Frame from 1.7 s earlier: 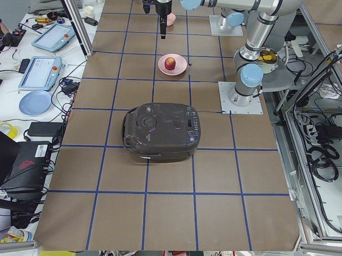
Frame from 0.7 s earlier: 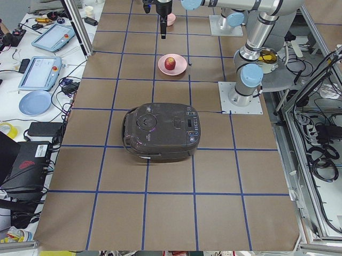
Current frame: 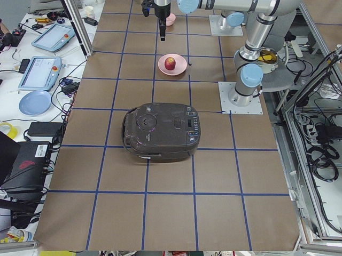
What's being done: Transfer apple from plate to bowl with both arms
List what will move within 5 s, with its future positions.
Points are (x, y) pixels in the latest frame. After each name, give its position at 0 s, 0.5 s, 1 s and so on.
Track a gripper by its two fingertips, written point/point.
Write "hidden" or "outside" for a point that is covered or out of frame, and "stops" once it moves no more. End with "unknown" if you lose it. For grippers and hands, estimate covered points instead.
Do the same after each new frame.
red apple: (170, 63) (170, 63) (170, 63) (170, 63) (170, 63) (169, 63) (166, 60) (162, 48) (162, 33) (162, 27) (164, 26)
robot's left gripper: (163, 42)/(163, 31) (162, 47)/(162, 37) (167, 58)/(167, 49) (169, 65)/(169, 56) (171, 70)/(171, 61) (170, 70)/(170, 63) (166, 66)/(166, 59) (160, 56)/(159, 49) (162, 39)/(161, 32) (163, 33)/(163, 25) (165, 32)/(165, 25)
robot's right gripper: outside outside outside outside outside outside outside (168, 9)/(166, 5) (168, 18)/(167, 13) (169, 22)/(168, 19) (169, 19)/(169, 19)

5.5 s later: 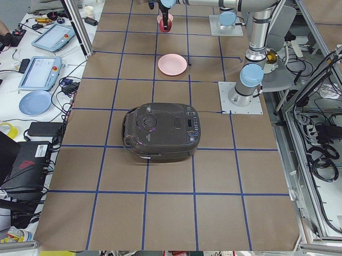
red apple: (165, 26) (166, 26) (167, 27) (168, 27) (168, 31) (168, 35) (168, 37) stops
small pink bowl: (165, 20) (166, 27) (167, 33) (168, 39) stops
robot's left gripper: (166, 32)/(166, 25) (166, 31)/(166, 24) (166, 31)/(166, 24) (168, 33)/(168, 26) (168, 37)/(168, 31) (168, 40)/(167, 34) (169, 42)/(168, 35) (168, 37)/(168, 30) (170, 26)/(171, 18) (175, 20)/(176, 11) (167, 27)/(168, 18)
robot's right gripper: (167, 22)/(167, 22) (168, 34)/(168, 33) (170, 39)/(170, 39) (166, 34)/(167, 29) (163, 14)/(164, 8) outside outside outside outside stops

